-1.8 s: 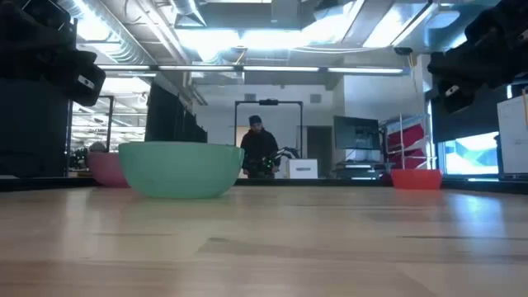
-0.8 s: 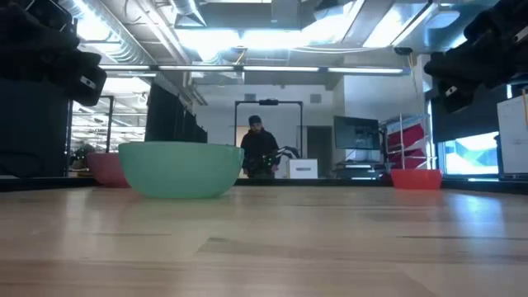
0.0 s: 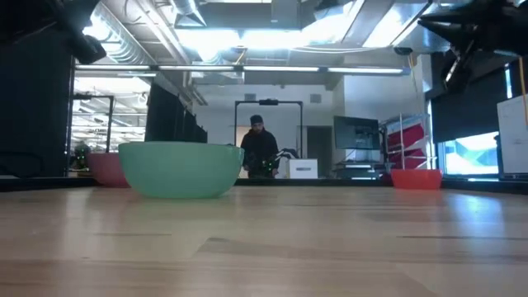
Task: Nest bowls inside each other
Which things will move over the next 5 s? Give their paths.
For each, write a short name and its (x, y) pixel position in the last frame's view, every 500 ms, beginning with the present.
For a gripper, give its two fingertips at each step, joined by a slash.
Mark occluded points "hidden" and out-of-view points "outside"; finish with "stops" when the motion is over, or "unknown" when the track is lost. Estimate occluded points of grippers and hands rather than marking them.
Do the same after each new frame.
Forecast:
dark green bowl: hidden hidden hidden hidden hidden hidden hidden hidden hidden (303, 20) (256, 62)
robot's left gripper: outside outside outside outside outside outside (126, 17)/outside (126, 19)/outside (123, 15)/outside outside outside
robot's right gripper: (415, 15)/(414, 17) outside outside outside outside outside outside outside outside (293, 44)/(293, 44) (240, 75)/(240, 75)

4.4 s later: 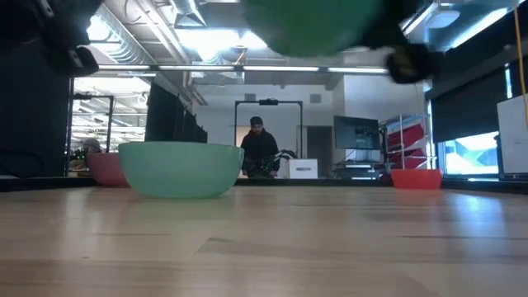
dark green bowl: (312, 12) (266, 54) (219, 96) (183, 135) (184, 161) (183, 163) (189, 163) stops
robot's left gripper: outside outside outside outside outside outside (96, 11)/outside (144, 48)/(143, 23) (155, 83)/(168, 76) (147, 115)/(158, 111) (135, 139)/(147, 136)
robot's right gripper: (323, 52)/(323, 52) (248, 66)/(248, 66) (219, 112)/(219, 112) (223, 149)/(223, 149) (220, 147)/(226, 151) (217, 146)/(228, 151) (205, 106)/(225, 120) (237, 63)/(254, 76) (282, 68)/(292, 76) (318, 77)/(326, 82) (356, 100)/(367, 105)

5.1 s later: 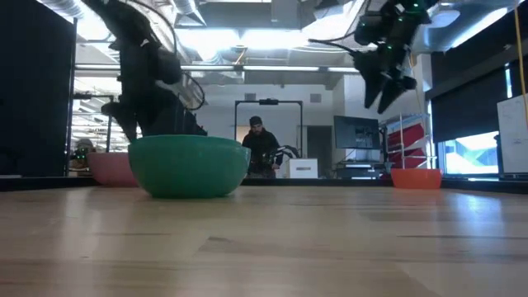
pink bowl: (118, 169) (118, 169) (117, 169) (103, 168) (126, 125) (156, 98) (178, 107) (188, 112) (188, 117) (189, 122) (184, 144)
robot's left gripper: (132, 144)/(144, 142) (119, 160)/(130, 160) (111, 167)/(121, 168) (121, 162)/(121, 162) (126, 122)/(126, 122) (157, 74)/(157, 74) (173, 103)/(173, 103) (180, 102)/(180, 102) (185, 97)/(184, 97) (167, 115)/(167, 115) (162, 121)/(157, 119)
robot's right gripper: (366, 107)/(377, 112) (380, 121)/(391, 128) (379, 124)/(390, 132) (377, 122)/(388, 132) (368, 119)/(380, 129) (377, 131)/(393, 135) (399, 155)/(416, 155) (397, 173)/(413, 172) stops

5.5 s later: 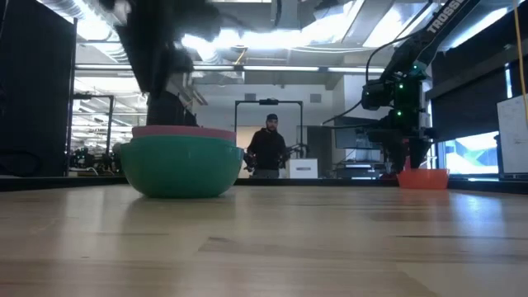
gray bowl: hidden hidden hidden hidden hidden hidden hidden (2, 18) (75, 51) (149, 83) (188, 109)
small orange bowl: (422, 179) (422, 179) (424, 179) (425, 179) (425, 178) (425, 177) (424, 177) (422, 177) (420, 178) (417, 178) (411, 178)
robot's left gripper: (150, 99)/(141, 92) outside outside outside outside outside outside outside (122, 45)/(122, 45) (156, 94)/(156, 94) (169, 122)/(169, 122)
robot's right gripper: (399, 174)/(412, 171) (405, 172)/(408, 172) (407, 172)/(407, 172) (408, 173)/(408, 173) (408, 173)/(408, 173) (409, 173)/(409, 173) (408, 173)/(408, 173) (406, 173)/(406, 173) (399, 172)/(399, 172) stops

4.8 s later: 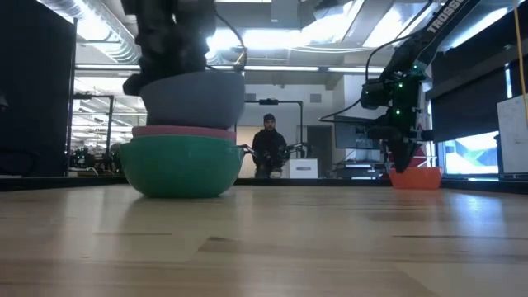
gray bowl: (193, 102) (181, 119) (172, 131) (175, 130) (179, 126) (178, 125) (178, 133) (181, 136) stops
small orange bowl: (415, 178) (404, 178) (362, 144) (339, 109) (326, 83) (324, 85) (322, 84) (316, 80) (278, 72) (236, 72) (215, 86)
robot's left gripper: (171, 115)/(171, 115) (165, 125)/(165, 125) (162, 130)/(162, 130) (157, 144)/(157, 144) (167, 141)/(167, 141) (166, 141)/(166, 141) (167, 141)/(167, 141) (190, 113)/(194, 108) (201, 44)/(205, 33) outside outside
robot's right gripper: (400, 173)/(400, 173) (387, 169)/(387, 169) (353, 137)/(353, 137) (326, 84)/(326, 84) (320, 64)/(320, 64) (319, 65)/(319, 65) (317, 64)/(317, 64) (310, 57)/(310, 57) (282, 47)/(282, 47) (227, 50)/(227, 50) (204, 64)/(204, 64)

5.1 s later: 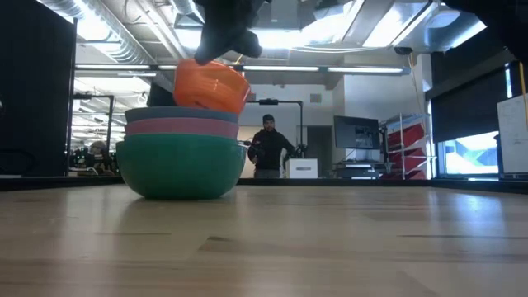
small orange bowl: (211, 89) (191, 93) (186, 110) (185, 124) (184, 136) stops
robot's left gripper: outside outside outside outside outside outside (78, 22)/outside (80, 32)/(66, 10) (79, 34)/(66, 13) (103, 56)/(95, 37) (113, 116)/(115, 101)
robot's right gripper: (199, 61)/(199, 61) (182, 66)/(182, 66) (177, 84)/(177, 84) (182, 89)/(182, 90) (180, 83)/(187, 91) (170, 36)/(182, 50) outside/(182, 8) outside outside outside outside

